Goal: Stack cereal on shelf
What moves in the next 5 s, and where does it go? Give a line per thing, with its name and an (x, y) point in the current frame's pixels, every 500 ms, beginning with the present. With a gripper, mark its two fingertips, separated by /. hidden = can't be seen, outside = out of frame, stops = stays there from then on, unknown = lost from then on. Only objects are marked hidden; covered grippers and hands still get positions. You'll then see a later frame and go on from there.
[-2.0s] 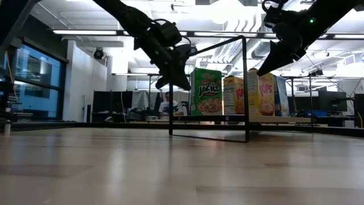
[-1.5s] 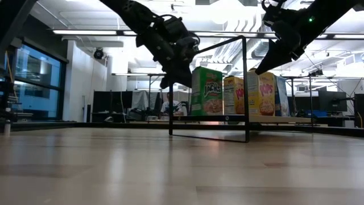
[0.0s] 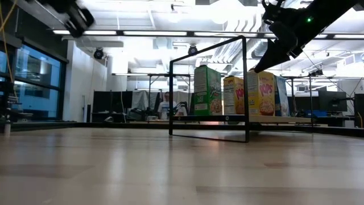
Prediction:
green Apple Jacks cereal box: hidden hidden hidden (3, 133) (54, 132) (54, 132) (54, 132) (54, 132) (54, 132) (53, 132) (52, 127)
robot's left gripper: outside outside outside outside (114, 103)/(114, 103) (42, 60)/(42, 60) (19, 69)/(19, 69) outside outside outside outside
robot's right gripper: (254, 70)/(254, 70) (254, 70)/(254, 70) (254, 71)/(254, 71) (254, 71)/(254, 71) (254, 71)/(254, 71) (263, 60)/(263, 60) outside (239, 32)/(239, 32) (167, 67)/(167, 67) (124, 80)/(124, 80) (110, 106)/(110, 106)

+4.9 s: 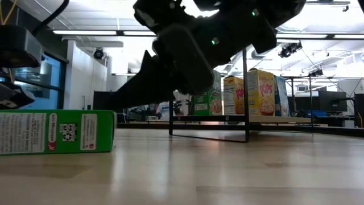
green Apple Jacks cereal box: (49, 132) (64, 106) (101, 93) (97, 94) (93, 95) (98, 95) (118, 96) (131, 97) (150, 98) (161, 99) (167, 100)
robot's left gripper: outside (1, 106)/(1, 106) (70, 57)/(70, 57) (75, 70)/(75, 70) (54, 81)/(54, 81) (75, 114)/(75, 114) (99, 122)/(99, 122) (121, 123)/(121, 123) (154, 101)/(154, 101) (159, 91)/(159, 91) (131, 45)/(131, 45)
robot's right gripper: (110, 106)/(110, 106) (117, 113)/(117, 113) (119, 118)/(119, 118) (130, 119)/(130, 119) (129, 91)/(129, 91) (125, 90)/(125, 90) (142, 105)/(142, 105) (150, 89)/(150, 89) (166, 71)/(166, 71) (169, 43)/(169, 43) (163, 4)/(164, 9)

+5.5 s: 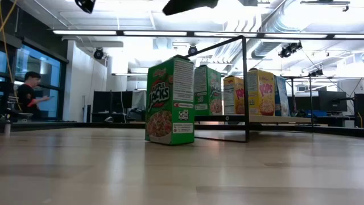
green Apple Jacks cereal box: (208, 92) (208, 92) (208, 92) (208, 92) (208, 92) (208, 92) (210, 92) (215, 91) stops
green Apple Jacks cereal box: (169, 101) (169, 101) (169, 101) (169, 102) (168, 102) (168, 102) (168, 102) (168, 101) (168, 101) (161, 88) (184, 32)
black-framed wooden shelf: (242, 102) (242, 102) (242, 102) (242, 102) (242, 102) (242, 102) (244, 102) (249, 102) stops
robot's right gripper: outside/(164, 12) (158, 19)/(179, 33) (155, 53)/(177, 64) (156, 66)/(179, 76) (151, 61)/(175, 73) (152, 71)/(175, 79) (152, 60)/(174, 69) (160, 64)/(183, 72) (159, 80)/(181, 86) (166, 80)/(175, 82) outside

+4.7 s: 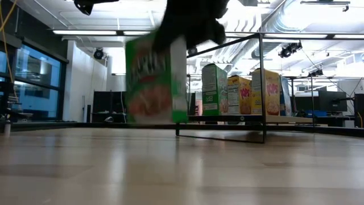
green Apple Jacks cereal box: (156, 79) (203, 1) (260, 18) (268, 76) (257, 82) (247, 81) (244, 84) (240, 87) stops
robot's left gripper: outside outside outside outside (123, 5)/(123, 5) (132, 16)/(132, 16) stops
robot's right gripper: (157, 56)/(165, 62) outside (263, 7)/(263, 9) (270, 62)/(268, 63) (260, 64)/(259, 67) (250, 65)/(249, 67) (246, 74)/(246, 76) (245, 75)/(245, 77) (243, 65)/(242, 67) (269, 49)/(266, 55) (270, 86)/(269, 86)

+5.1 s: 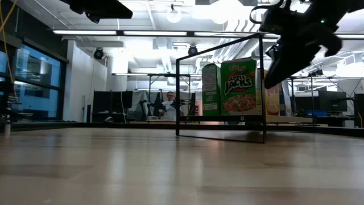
robot's left gripper: (132, 15)/(132, 15) (132, 15)/(132, 15) (132, 15)/(132, 15) (131, 14)/(131, 14) (124, 6)/(124, 6) outside (125, 20)/(125, 20) (111, 25)/(111, 25) stops
robot's right gripper: (263, 87)/(263, 87) (251, 87)/(251, 87) (249, 90)/(249, 90) (261, 82)/(261, 82) (264, 22)/(264, 22) (267, 36)/(267, 36) (266, 38)/(266, 38) (266, 61)/(266, 61) (250, 82)/(250, 82) (244, 82)/(244, 82) (241, 81)/(241, 81)

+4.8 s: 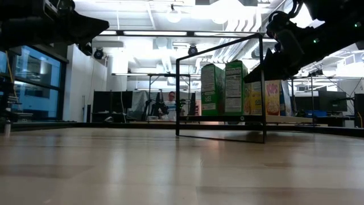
robot's right gripper: (243, 80)/(243, 80) (240, 82)/(240, 82) (244, 80)/(244, 80) (243, 32)/(243, 32) (259, 61)/(259, 61) (292, 90)/(292, 90) (277, 92)/(277, 92) (276, 93)/(276, 93) (284, 94)/(284, 94) stops

